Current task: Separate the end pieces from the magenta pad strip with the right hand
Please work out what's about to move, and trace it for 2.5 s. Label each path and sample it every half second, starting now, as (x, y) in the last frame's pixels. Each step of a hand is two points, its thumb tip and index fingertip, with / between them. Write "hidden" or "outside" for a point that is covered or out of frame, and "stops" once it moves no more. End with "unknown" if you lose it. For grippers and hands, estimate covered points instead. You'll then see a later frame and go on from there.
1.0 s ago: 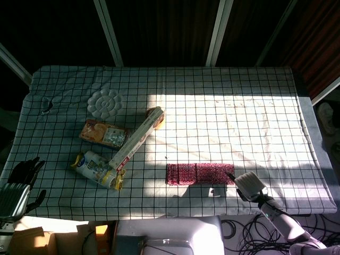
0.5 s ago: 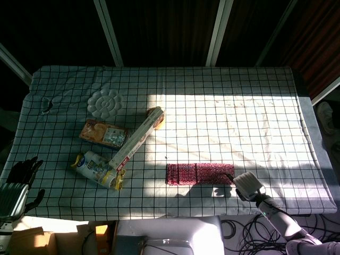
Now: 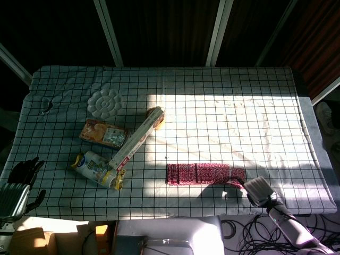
magenta patterned card: (238, 178) (248, 186) hidden (248, 186) stops
magenta patterned card: (223, 174) (223, 174) (223, 174) (228, 169) (240, 161) (246, 158)
right robot hand: (248, 195)/(237, 178) (254, 199)/(243, 181) (241, 193)/(230, 178) (240, 188)/(230, 172) (250, 180)/(242, 163) (260, 178)/(254, 155)

